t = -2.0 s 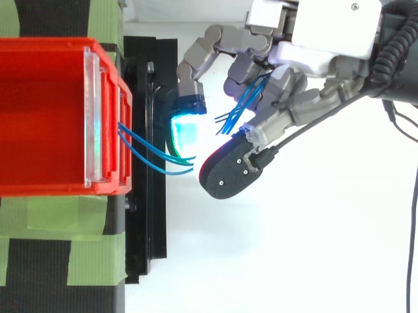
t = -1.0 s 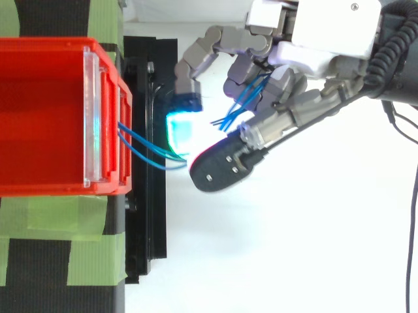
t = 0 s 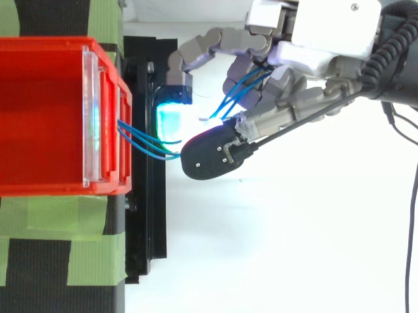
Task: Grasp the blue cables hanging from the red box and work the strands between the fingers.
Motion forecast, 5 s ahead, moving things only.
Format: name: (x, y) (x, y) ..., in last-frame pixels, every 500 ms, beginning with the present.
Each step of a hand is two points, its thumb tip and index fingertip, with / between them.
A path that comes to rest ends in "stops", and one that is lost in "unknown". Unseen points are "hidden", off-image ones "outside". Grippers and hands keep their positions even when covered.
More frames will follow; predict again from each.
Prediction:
blue cables: (187, 134) (187, 136) (188, 137) (189, 139) (191, 143) (197, 149) (190, 139) (190, 141) (190, 143) stops
five-fingered robot hand: (182, 162)/(169, 151) (183, 164)/(169, 153) (183, 166)/(170, 154) (186, 171)/(174, 156) (191, 179)/(182, 159) (208, 195)/(198, 163) (189, 180)/(181, 153) (191, 182)/(177, 157) (192, 184)/(173, 161) (193, 186)/(169, 166) (195, 185)/(182, 159)

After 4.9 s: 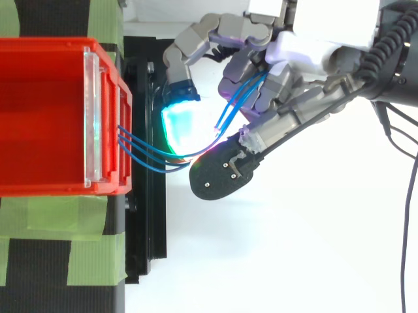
blue cables: (191, 145) (191, 147) (192, 147) (193, 149) (193, 149) (193, 150) (193, 150) (193, 149) (193, 153) (194, 156) (195, 156)
five-fingered robot hand: (191, 185)/(182, 159) (209, 187)/(184, 161) (218, 186)/(185, 162) (218, 184)/(193, 166) (211, 169)/(192, 167) (204, 163)/(191, 168) (194, 166)/(192, 166) (186, 170)/(193, 166) (208, 158)/(187, 170) (206, 183)/(195, 172) (206, 183)/(197, 173)

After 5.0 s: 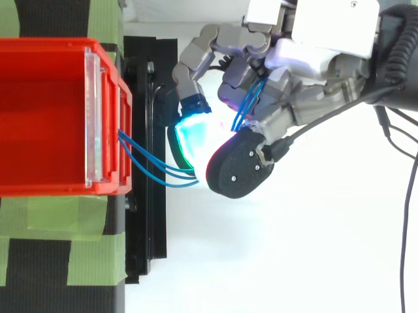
five-fingered robot hand: (206, 183)/(197, 173) (223, 196)/(190, 170) (216, 198)/(201, 175) (214, 191)/(203, 175) (213, 184)/(205, 175) (213, 183)/(206, 175) (212, 183)/(207, 176) (212, 184)/(208, 177) (212, 184)/(208, 178) (211, 183)/(202, 184) (210, 184)/(204, 184)

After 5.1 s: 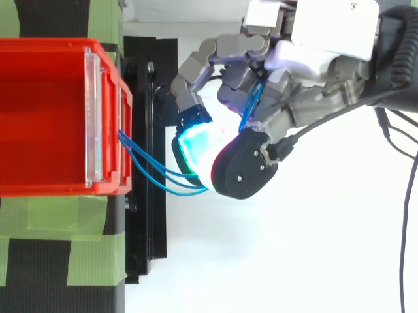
five-fingered robot hand: (210, 184)/(204, 184) (221, 186)/(194, 173) (201, 180)/(196, 174) (215, 195)/(202, 176) (216, 203)/(199, 178) (214, 202)/(197, 179) (207, 202)/(198, 179) (203, 202)/(198, 178) (199, 202)/(197, 177) (199, 202)/(198, 178) (201, 202)/(201, 178)

